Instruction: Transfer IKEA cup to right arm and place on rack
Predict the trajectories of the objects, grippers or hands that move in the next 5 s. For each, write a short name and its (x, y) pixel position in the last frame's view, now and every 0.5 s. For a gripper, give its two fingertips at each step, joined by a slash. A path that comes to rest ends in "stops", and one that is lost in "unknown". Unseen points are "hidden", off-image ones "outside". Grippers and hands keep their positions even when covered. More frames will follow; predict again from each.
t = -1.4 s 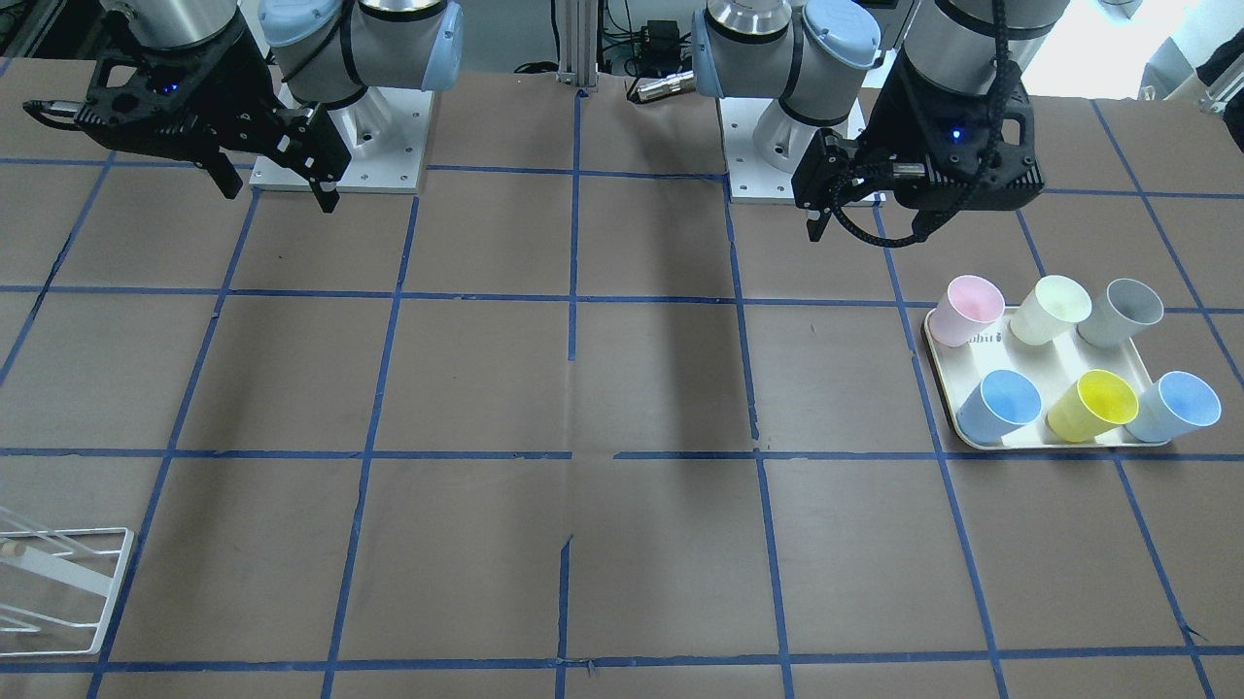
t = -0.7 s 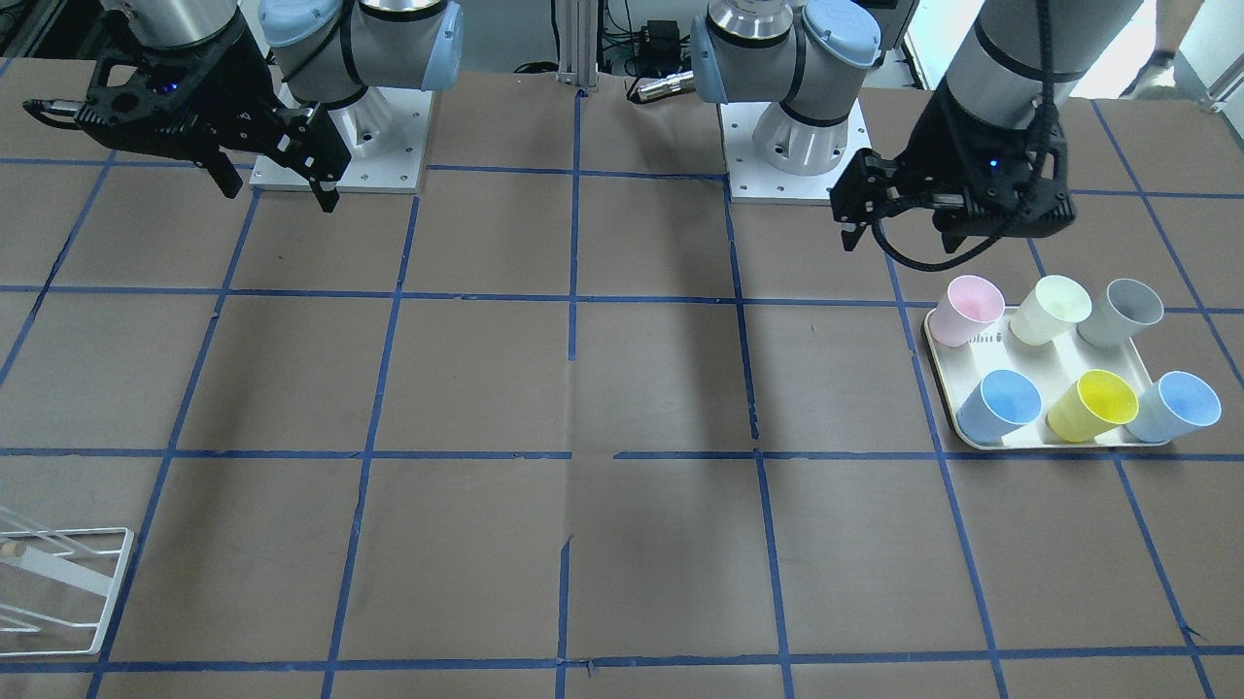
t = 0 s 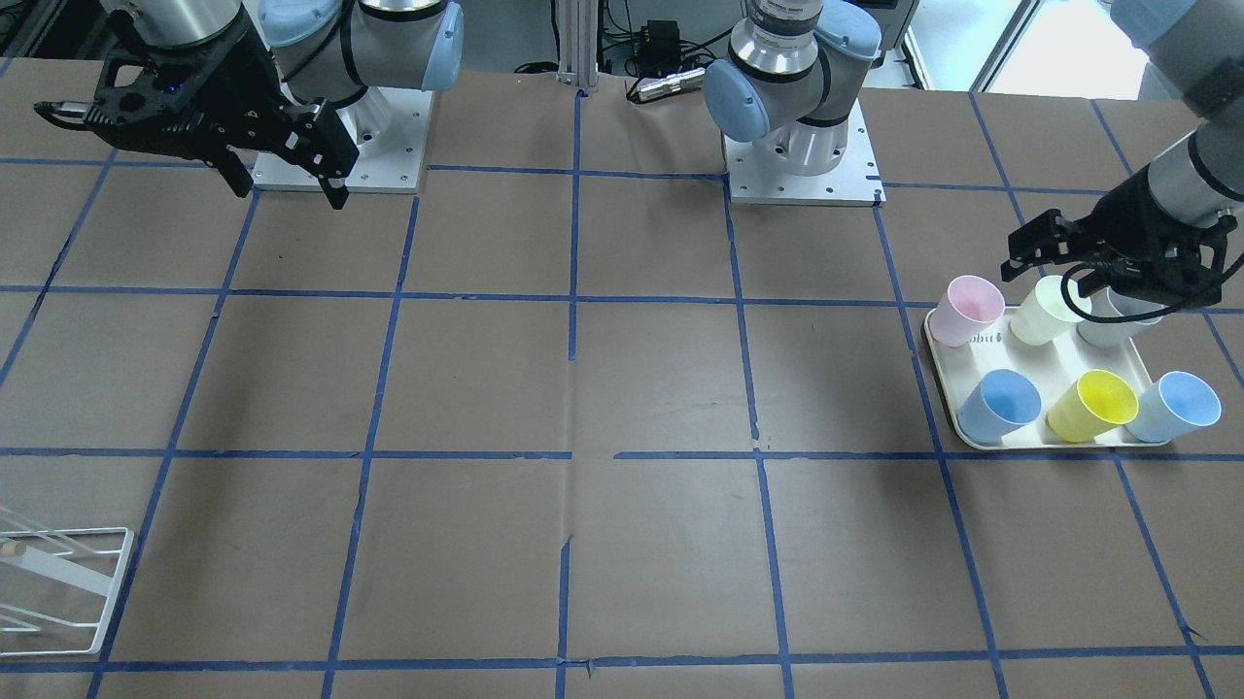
pink cup: (966, 311) (966, 311) (966, 311) (966, 311) (966, 311) (964, 310) (962, 309) (963, 309) (970, 306) (970, 291) (876, 251)
robot's left gripper: (1074, 290)/(1003, 276) (1060, 316)/(995, 300) (1036, 309)/(975, 295) (1028, 308)/(971, 297) (1019, 311)/(965, 302) (1011, 311)/(965, 304) (997, 311)/(971, 307) (988, 311)/(987, 311) (1001, 308)/(1000, 308) (1007, 291)/(1005, 290) (926, 262)/(925, 261)
robot's right gripper: (342, 205)/(257, 195) (429, 183)/(356, 196) (478, 133)/(421, 177) (437, 99)/(405, 167) (445, 85)/(434, 162) (449, 76)/(455, 151) (455, 68)/(468, 143) (474, 54)/(488, 140) (485, 51)/(496, 142) stops

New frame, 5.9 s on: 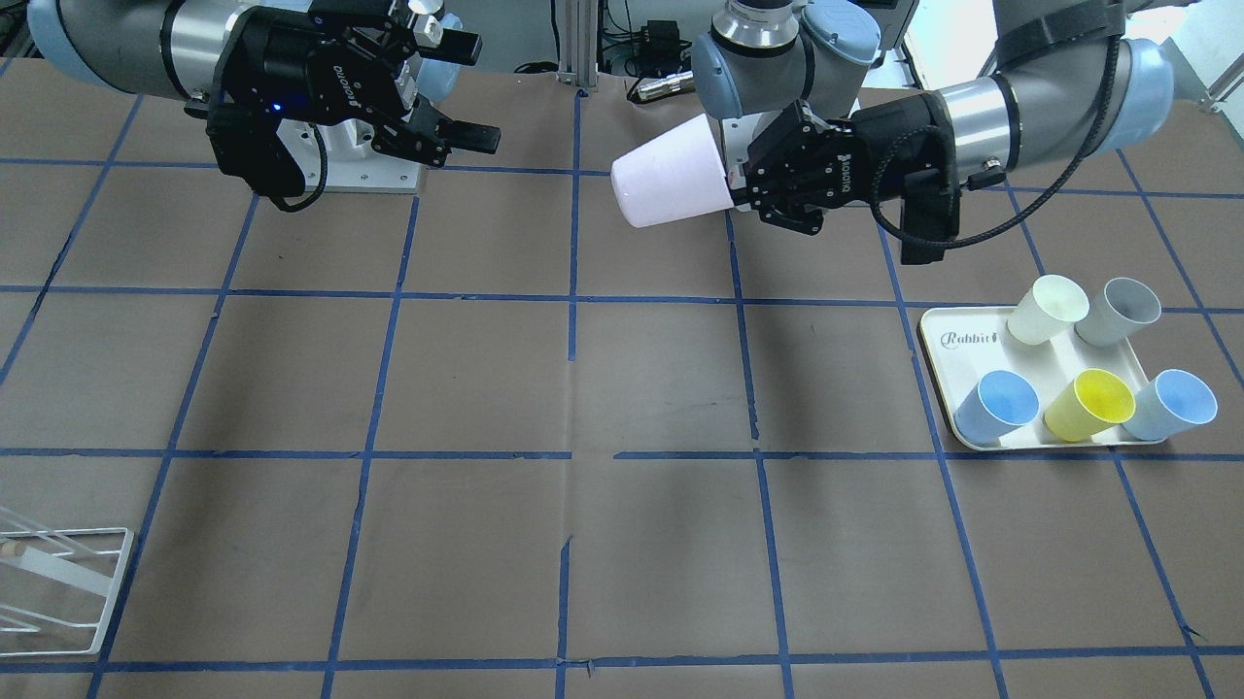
pink cup: (673, 173) (622, 139) (573, 104) (522, 70) (518, 67) (517, 66) (497, 71) (468, 78) (428, 89) (339, 121) (245, 176)
robot's left gripper: (701, 199)/(700, 197) (591, 160)/(591, 158) (553, 128)/(552, 125) (549, 109)/(548, 107) (547, 105)/(547, 103) (547, 106)/(547, 104) (547, 106)/(547, 103) (549, 113)/(546, 98) (575, 146)/(561, 66) (666, 228)/(639, 167) (751, 326)/(696, 292)
robot's right gripper: (479, 61)/(498, 140) (476, 85)/(496, 156) (478, 98)/(499, 161) (477, 81)/(499, 140) (479, 43)/(503, 101) (484, 48)/(506, 99) (493, 58)/(509, 96) (475, 59)/(493, 98) (400, 80)/(425, 118) (324, 98)/(333, 134) (247, 146)/(211, 172)

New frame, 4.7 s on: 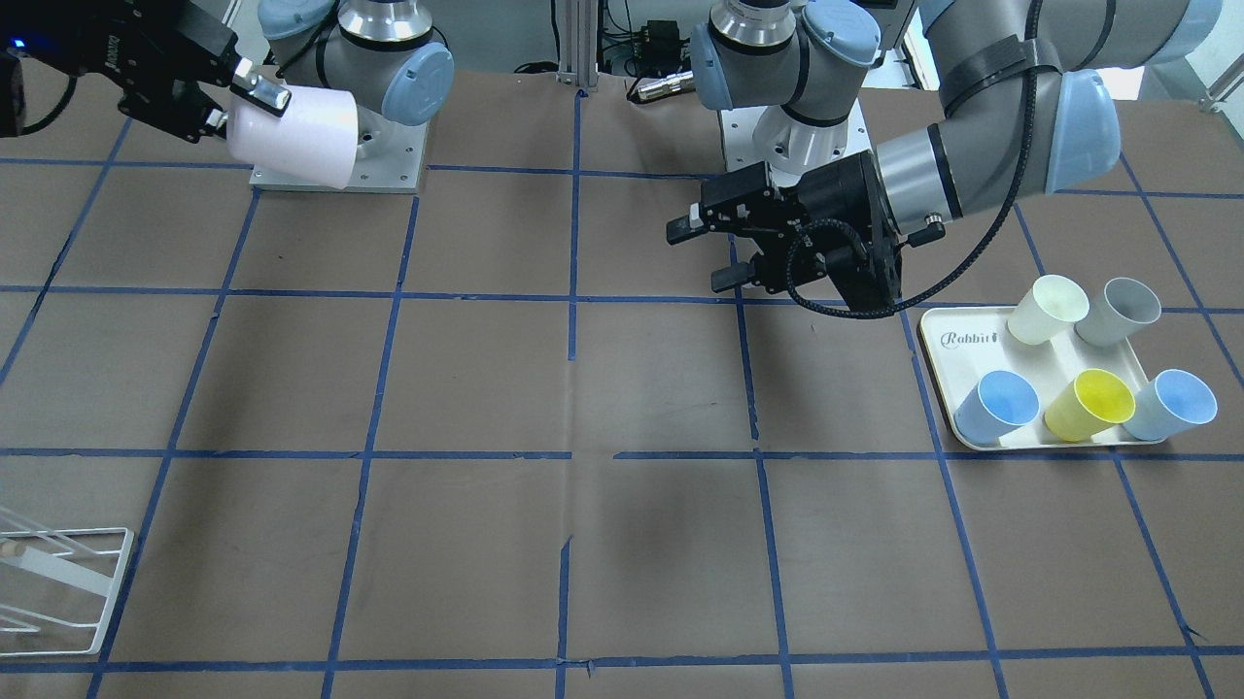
pink cup: (295, 136) (197, 215) (99, 293) (20, 365) (11, 413) (3, 461) (7, 481) (18, 488) (28, 494) (31, 500) (33, 505)
robot's left gripper: (706, 278)/(666, 233) (781, 351)/(712, 326) (852, 314)/(760, 301) (875, 243)/(778, 242) (905, 226)/(810, 226) (918, 231)/(826, 227) (916, 248)/(824, 244) stops
robot's right gripper: (297, 113)/(283, 147) (191, 171)/(142, 189) (87, 238)/(17, 250) (18, 344)/outside outside outside (1, 462)/outside (19, 469)/outside (37, 476)/outside (45, 479)/outside (47, 469)/outside

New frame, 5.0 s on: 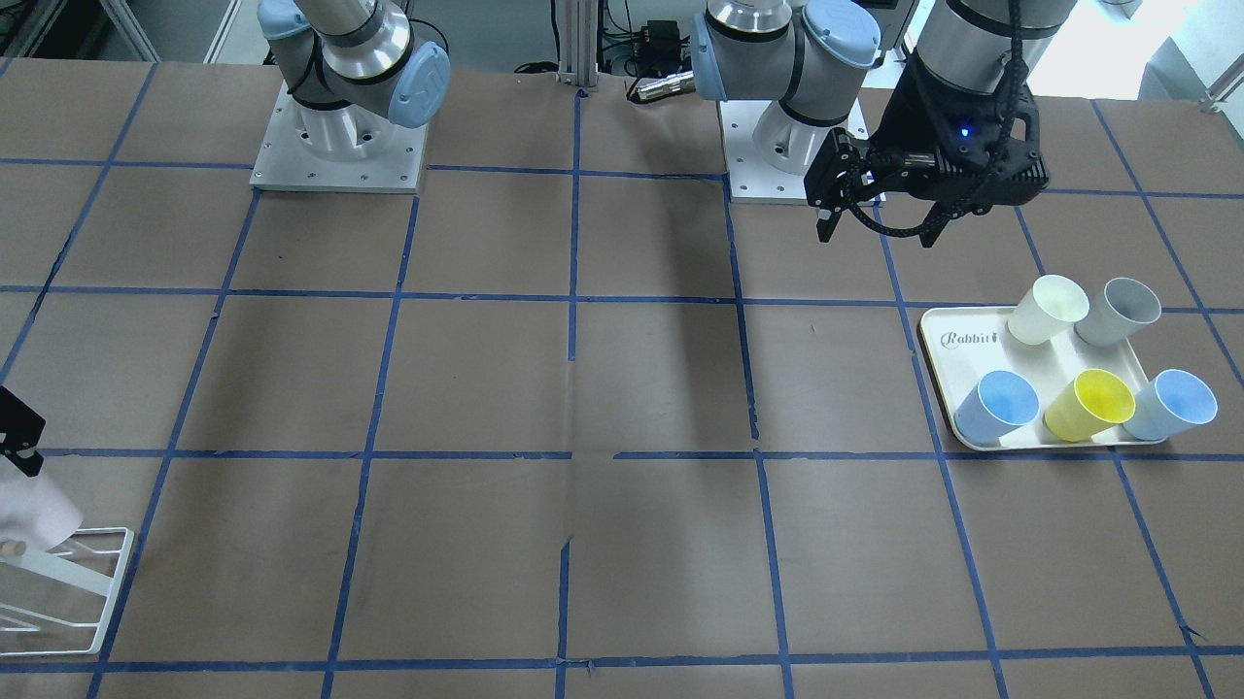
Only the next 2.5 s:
robot's right gripper: (45, 468)/outside (41, 394)/outside (121, 292)/(28, 290) (259, 253)/(165, 250) (322, 208)/(228, 207) (349, 188)/(256, 189)

